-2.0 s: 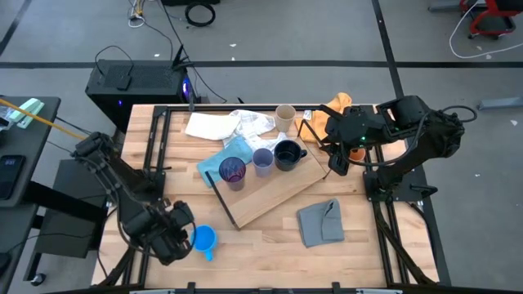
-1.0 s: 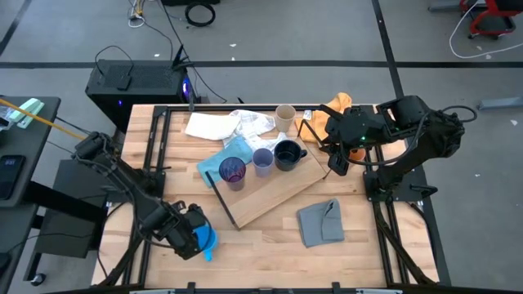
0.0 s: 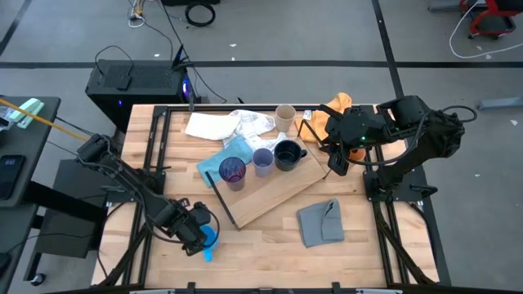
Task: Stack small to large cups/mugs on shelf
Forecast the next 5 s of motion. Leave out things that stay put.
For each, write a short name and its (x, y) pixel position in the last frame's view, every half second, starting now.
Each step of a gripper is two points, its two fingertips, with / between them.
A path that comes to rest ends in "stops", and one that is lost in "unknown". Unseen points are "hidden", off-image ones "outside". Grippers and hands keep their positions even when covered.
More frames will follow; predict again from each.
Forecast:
bright blue mug: (204, 241) (204, 241) (204, 242) (202, 246) (193, 232) (205, 180) (229, 130) (250, 102) (262, 97) (261, 94) (265, 93)
robot's left gripper: (196, 227)/(198, 235) (196, 228)/(198, 234) (197, 230)/(198, 233) (196, 233)/(197, 234) (185, 222)/(185, 222) (196, 171)/(196, 171) (220, 128)/(221, 128) (233, 96)/(234, 96) (250, 94)/(250, 94) (246, 90)/(247, 90) (253, 89)/(253, 89)
robot's right gripper: (320, 150)/(322, 144) (320, 150)/(322, 144) (320, 150)/(322, 144) (320, 149)/(322, 144) (320, 149)/(322, 144) (320, 149)/(322, 144) (308, 149)/(309, 143) (292, 129)/(294, 120) (279, 124)/(282, 109) (276, 118)/(280, 104) (270, 121)/(273, 108)

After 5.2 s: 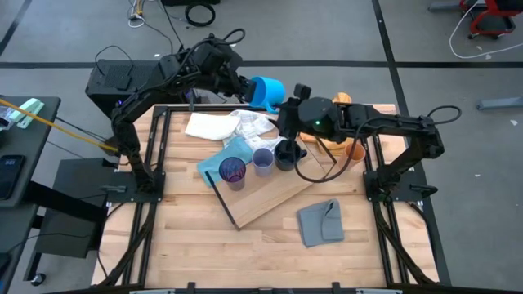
bright blue mug: (267, 93) (268, 93) (271, 91) (281, 94) (298, 114) (315, 133) (315, 148) (312, 162) (309, 176) (310, 174) (312, 172)
robot's left gripper: (253, 89)/(254, 89) (254, 89)/(254, 89) (255, 88)/(256, 88) (259, 74)/(261, 75) (240, 58)/(241, 58) (217, 48)/(218, 48) (217, 47)/(217, 47) (218, 44)/(218, 45) stops
robot's right gripper: (270, 119)/(274, 106) (271, 113)/(273, 106) (270, 111)/(271, 109) (273, 107)/(273, 106) (271, 117)/(271, 117) (291, 156)/(291, 156) (305, 178)/(305, 177) (295, 190)/(295, 190) (293, 193)/(293, 193) (290, 192)/(290, 192) (293, 177)/(294, 177)

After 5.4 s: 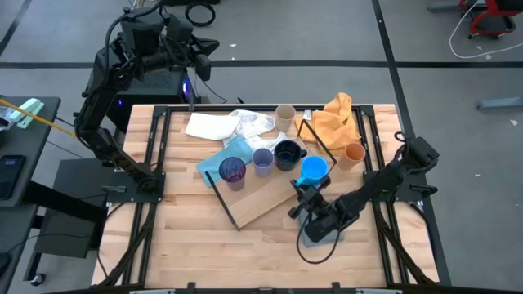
bright blue mug: (313, 171) (310, 175) (309, 175) (308, 174) (308, 174) (308, 173) (306, 174) stops
robot's right gripper: (292, 180)/(292, 180) (289, 186)/(290, 185) (289, 184)/(289, 183) (288, 184)/(288, 184) (287, 183)/(288, 183) (288, 183)/(288, 182) (287, 181)/(287, 181) (284, 184)/(286, 182) stops

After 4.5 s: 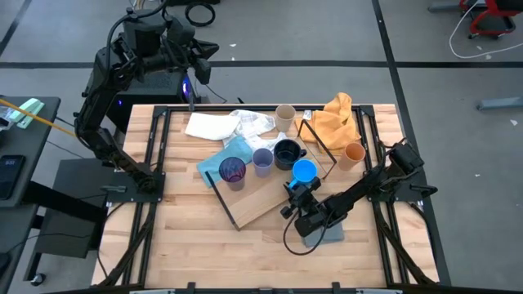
robot's right gripper: (284, 185)/(286, 183) (283, 186)/(286, 183) (280, 187)/(286, 182) (283, 186)/(288, 182) (283, 191)/(288, 186) (290, 188)/(295, 183) (290, 191)/(295, 186) (295, 204)/(299, 200) (312, 187)/(314, 183) (325, 146)/(327, 143) (334, 117)/(337, 114)

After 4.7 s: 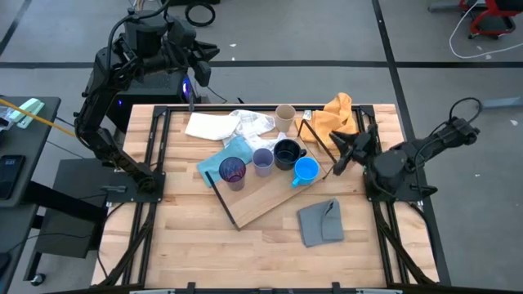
robot's right gripper: (330, 134)/(332, 131) (333, 104)/(336, 101) (311, 93)/(313, 90) (287, 105)/(289, 103) (282, 110)/(285, 105) (286, 110)/(291, 106) (290, 103)/(295, 99) (289, 98)/(295, 95) (288, 109)/(293, 105) stops

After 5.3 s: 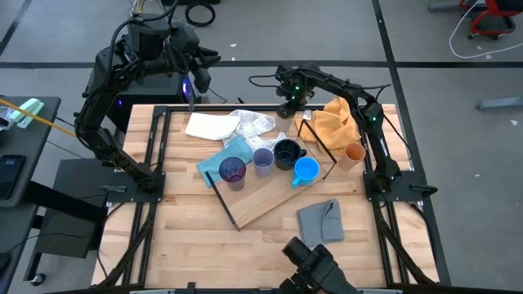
beige cup: (284, 118) (284, 119) (284, 117) (288, 101) (270, 167) (267, 182) (271, 182) stops
robot's right gripper: (288, 116)/(292, 112) (288, 113)/(288, 113) (287, 111)/(288, 111) (292, 96)/(292, 96) (276, 151)/(276, 151) (270, 173)/(270, 173) (274, 171)/(274, 171) (277, 179)/(277, 179) stops

